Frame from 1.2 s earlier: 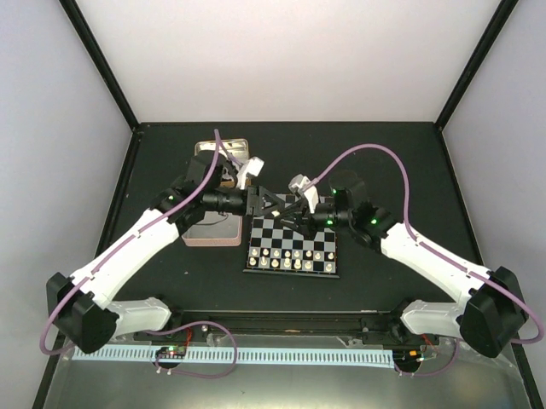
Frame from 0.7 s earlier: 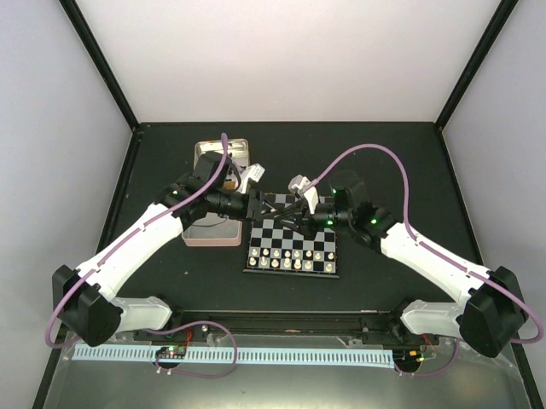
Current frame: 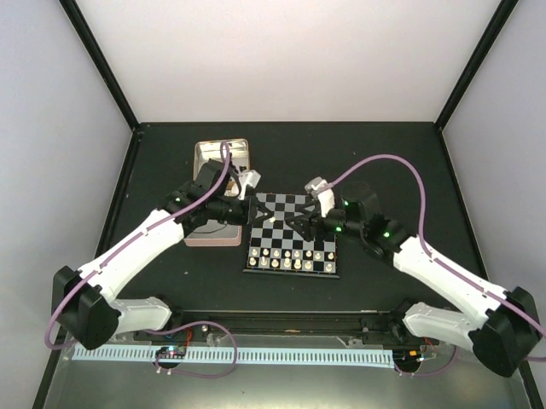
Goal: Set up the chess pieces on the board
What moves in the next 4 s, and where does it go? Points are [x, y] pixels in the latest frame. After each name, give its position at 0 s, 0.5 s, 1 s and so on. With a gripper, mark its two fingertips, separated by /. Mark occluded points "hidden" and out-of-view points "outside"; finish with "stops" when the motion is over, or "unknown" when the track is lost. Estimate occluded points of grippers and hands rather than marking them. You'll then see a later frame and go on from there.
white chess pawn: [272, 219] [313, 245] hidden hidden hidden hidden [330, 256] stops
left gripper: [274, 213]/[270, 220] [308, 250]/[302, 259] [327, 273]/[318, 284] [326, 277]/[317, 286] [326, 275]/[317, 285] [324, 267]/[316, 276] [258, 210]/[255, 232] [187, 214]/[187, 243] [168, 214]/[169, 244]
right gripper: [297, 209]/[285, 221] [346, 209]/[338, 226] [367, 211]/[360, 230] [367, 213]/[360, 232] [368, 213]/[361, 232] [369, 211]/[362, 230] [371, 211]/[368, 232] [397, 210]/[394, 233] [413, 220]/[409, 248]

